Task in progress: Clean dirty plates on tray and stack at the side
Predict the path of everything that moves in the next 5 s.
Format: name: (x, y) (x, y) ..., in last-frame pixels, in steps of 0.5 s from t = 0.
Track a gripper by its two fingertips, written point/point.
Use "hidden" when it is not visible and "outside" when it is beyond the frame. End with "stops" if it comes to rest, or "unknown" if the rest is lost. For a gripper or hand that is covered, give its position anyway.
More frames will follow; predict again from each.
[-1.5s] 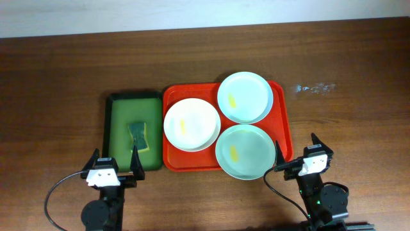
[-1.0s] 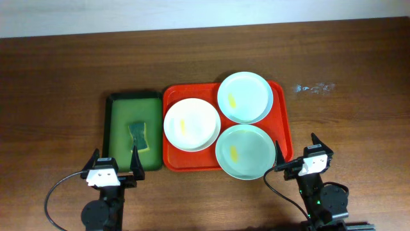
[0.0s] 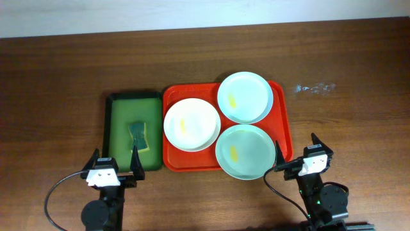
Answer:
robot's left gripper: (98, 150)/(133, 147) (98, 150)/(133, 147) (99, 150)/(134, 147) (100, 150)/(135, 147) (91, 147)/(128, 145) (88, 123)/(126, 115) (109, 129)/(130, 124) (108, 128)/(131, 122) (107, 127)/(130, 120) stops
robot's right gripper: (277, 141)/(311, 134) (277, 141)/(311, 134) (277, 141)/(311, 134) (277, 141)/(311, 134) (285, 139)/(322, 131) (265, 103)/(298, 94) (242, 113)/(261, 114) (238, 107)/(249, 108) (240, 113)/(252, 112) (222, 118)/(233, 115) (217, 119)/(224, 118)

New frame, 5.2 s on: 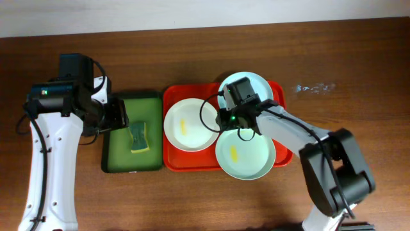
green and yellow sponge: (139, 137) (139, 137) (139, 137) (139, 137) (139, 137) (139, 137) (138, 132) (137, 113) (161, 117) (175, 118) (188, 118)
robot's left gripper: (106, 125)/(127, 120) (107, 125)/(127, 119) (107, 124)/(127, 119) (112, 129)/(130, 124) (129, 130)/(142, 127) (134, 137)/(145, 134) (140, 138)/(140, 138) (139, 112)/(139, 112) (163, 114)/(163, 114) (178, 120)/(178, 120) (192, 126)/(192, 126)

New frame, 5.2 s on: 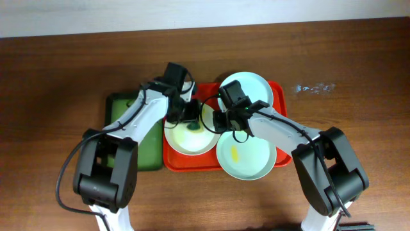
green and yellow sponge: (193, 118) (186, 116) (181, 121) (182, 120) (190, 127) (186, 129) (180, 130) (195, 128) (192, 124) (145, 124) (135, 134)
robot's left gripper: (199, 118)/(199, 118) (183, 112)/(183, 112) (180, 122)/(180, 122) (189, 114)/(189, 114) (196, 131)/(196, 131) (181, 130)/(181, 130) (179, 130)/(179, 130) (191, 125)/(191, 125) (210, 125)/(210, 125) (142, 118)/(142, 118) (131, 139)/(145, 139)

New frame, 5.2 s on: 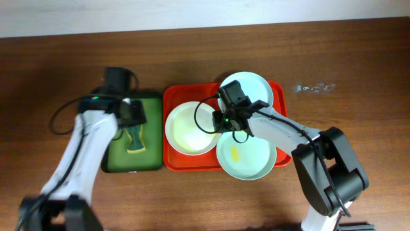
white plate: (193, 128) (193, 128) (193, 128) (194, 129) (192, 126) (173, 101) (143, 90) (130, 76) (155, 97) (193, 129) (193, 129)
robot's left gripper: (120, 124)/(141, 119) (78, 128)/(108, 110) stops
robot's right gripper: (216, 123)/(221, 122) (217, 127)/(224, 126) (218, 130)/(226, 129) (219, 128)/(222, 127) (221, 125)/(222, 125) (203, 97)/(203, 97) (172, 84)/(173, 84) (148, 62)/(148, 62) (175, 87)/(175, 87) (332, 94)/(332, 94) (332, 117)/(332, 117)

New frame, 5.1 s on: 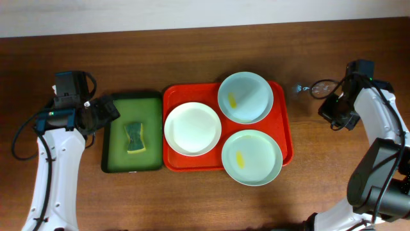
white plate: (193, 129) (193, 129) (193, 129) (196, 113) (263, 105) (318, 105) stops
pale green plate: (252, 158) (252, 158) (252, 158) (252, 158) (252, 158) (252, 158) (252, 158) (252, 158) (251, 157) (247, 156) (223, 152)
robot's right gripper: (329, 120)/(329, 120) (213, 125)/(227, 123) (216, 127)/(224, 127) (218, 122)/(218, 122) (337, 106)/(337, 106) (334, 112)/(351, 126) (263, 118)/(283, 120) (245, 149)/(268, 146) (277, 158)/(290, 159) (277, 161)/(277, 161) (248, 154)/(248, 154)

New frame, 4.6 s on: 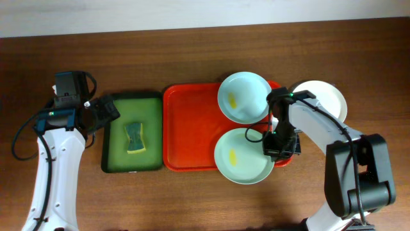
pale green plate: (244, 156) (218, 151) (213, 143) (201, 137) (201, 137) (202, 137) (202, 137) (201, 138) (201, 139) (207, 137) (207, 137)
robot's right gripper: (274, 161)/(274, 161) (246, 152)/(246, 152) (240, 145)/(241, 145) (228, 143)/(228, 143) (220, 136)/(248, 139) (226, 140)/(237, 140) (227, 141)/(236, 141) (226, 139)/(234, 137) (230, 138)/(230, 138) (233, 138)/(236, 138) (234, 121)/(255, 121)

